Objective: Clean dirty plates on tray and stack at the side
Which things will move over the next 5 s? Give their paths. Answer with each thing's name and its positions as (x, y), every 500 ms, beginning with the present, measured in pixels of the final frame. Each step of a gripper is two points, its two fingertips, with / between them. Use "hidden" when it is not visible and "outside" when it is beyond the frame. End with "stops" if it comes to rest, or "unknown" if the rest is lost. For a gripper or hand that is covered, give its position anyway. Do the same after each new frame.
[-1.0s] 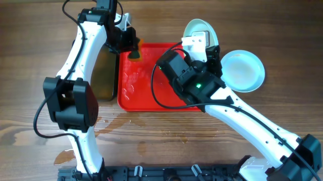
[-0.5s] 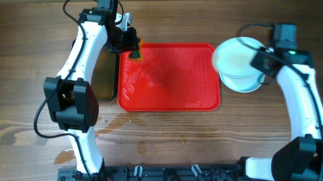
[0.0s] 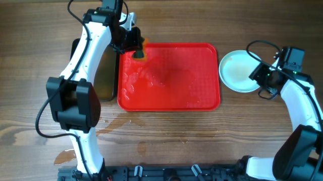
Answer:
green and orange sponge: (140, 50) (117, 61) (100, 73) stops
robot's left gripper: (141, 47)/(141, 47) (122, 59)/(122, 59) (95, 64)/(108, 58) (67, 43)/(96, 29) (67, 44)/(96, 30) (68, 44)/(96, 30) (68, 44)/(96, 30) (68, 44)/(96, 30) (73, 61)/(102, 54) (81, 95)/(107, 93) (82, 96)/(108, 95)
robot's right gripper: (252, 73)/(263, 81) (229, 57)/(246, 63) (226, 57)/(243, 62) (242, 39)/(269, 43) (249, 41)/(274, 50) (228, 92)/(254, 88) (226, 94)/(251, 90) stops

